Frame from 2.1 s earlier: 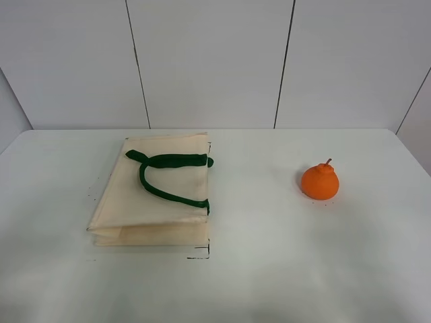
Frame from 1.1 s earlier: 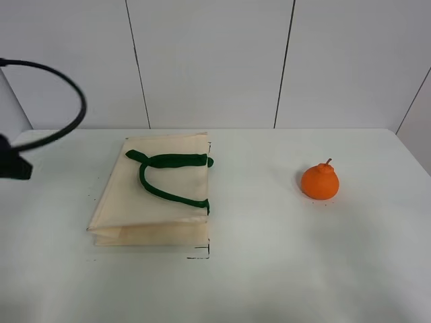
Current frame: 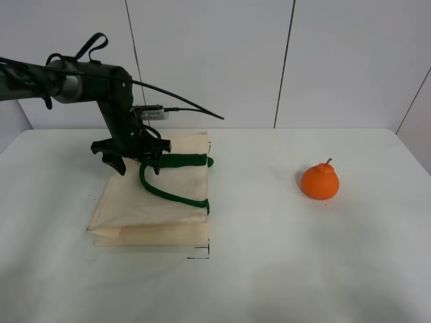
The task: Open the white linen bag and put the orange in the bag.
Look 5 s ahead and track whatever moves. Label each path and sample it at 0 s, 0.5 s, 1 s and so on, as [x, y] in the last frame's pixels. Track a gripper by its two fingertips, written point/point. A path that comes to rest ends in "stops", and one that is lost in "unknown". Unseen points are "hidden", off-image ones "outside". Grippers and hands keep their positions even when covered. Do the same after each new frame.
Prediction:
white linen bag with green handles: [156, 191] [156, 191] [156, 191] [159, 182] [164, 165] [172, 162] stops
orange with stem: [320, 182] [320, 182] [320, 182] [320, 182] [320, 182] [320, 182] [320, 182] [321, 176] [297, 135] [238, 95] [192, 133]
left gripper: [123, 175]/[158, 174] [132, 182]/[160, 181] [137, 179]/[151, 178] [132, 129]/[138, 128] [124, 40]/[131, 39] stops
right gripper: outside outside outside outside outside [331, 174]/[376, 171] [318, 177]/[359, 174] [313, 175]/[338, 170] [293, 137]/[307, 129] [234, 98]/[250, 89] [187, 135]/[203, 127]

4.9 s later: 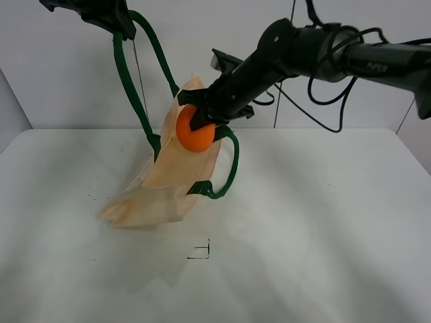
white linen bag with green handles: [171, 162] [169, 163] [172, 167] [172, 167] [172, 167] [172, 167] [172, 167] [172, 167] [173, 170] [176, 187] [176, 190]
orange with stem: [196, 128] [181, 149] [166, 175] [164, 177] [164, 177] [164, 177] [164, 177] [164, 177] [165, 178] hidden hidden
left gripper: [126, 40]/[133, 39] [126, 40]/[133, 39] [126, 40]/[133, 40] [126, 40]/[133, 40] [126, 40]/[133, 40] [126, 40]/[133, 40] [126, 40]/[133, 40] [126, 40]/[133, 40] [129, 54]/[136, 53] [144, 128]/[157, 128] [127, 145]/[160, 143]
right gripper: [192, 130]/[207, 122] [171, 150]/[190, 143] [195, 153]/[232, 141] [253, 144]/[291, 136] [302, 143]/[342, 139] [345, 148]/[393, 145] outside outside outside outside outside

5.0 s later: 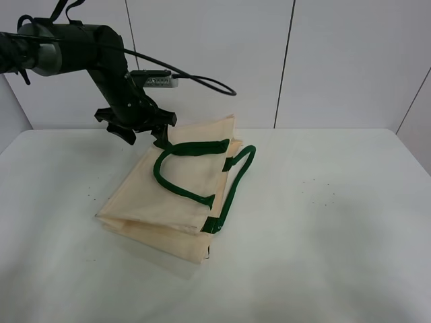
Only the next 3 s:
left gripper: [132, 145]/[165, 143] [67, 145]/[103, 145] [38, 141]/[79, 139] [6, 212]/[21, 210] outside outside outside

